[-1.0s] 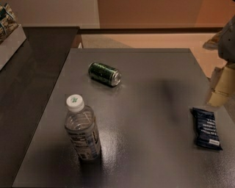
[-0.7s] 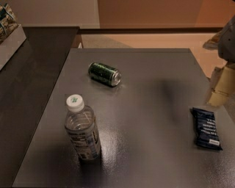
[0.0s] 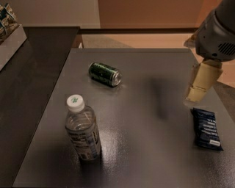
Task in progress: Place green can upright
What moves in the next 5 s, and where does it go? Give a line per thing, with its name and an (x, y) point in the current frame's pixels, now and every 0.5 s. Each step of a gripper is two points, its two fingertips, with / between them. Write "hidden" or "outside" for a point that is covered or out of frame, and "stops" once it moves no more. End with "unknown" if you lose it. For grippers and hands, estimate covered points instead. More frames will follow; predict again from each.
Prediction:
green soda can: (105, 75) (105, 75) (105, 75) (105, 75) (105, 75) (105, 75) (105, 75) (105, 75) (105, 75) (105, 73) (105, 70)
robot gripper: (189, 104)/(185, 44) (158, 98)/(160, 44) (126, 92)/(134, 44) (110, 88)/(127, 44) (98, 83)/(123, 44) (91, 82)/(119, 48) (87, 82)/(116, 51) (87, 84)/(115, 54) (90, 85)/(113, 60) (96, 79)/(110, 65) (96, 75)/(109, 61)

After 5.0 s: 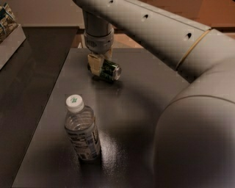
green soda can: (105, 70) (101, 62) (98, 58) (97, 56) (98, 56) (100, 59) (102, 60) (102, 61) (104, 62) (105, 64) (107, 65)
robot gripper: (96, 75)/(109, 61) (93, 68)/(104, 55) (91, 63)/(100, 50) (90, 60)/(99, 48) (91, 60)/(99, 48) (93, 62)/(99, 51) (95, 64)/(100, 52) (97, 65)/(101, 53) (98, 66)/(102, 55) (100, 68)/(104, 57) (102, 69)/(106, 58)

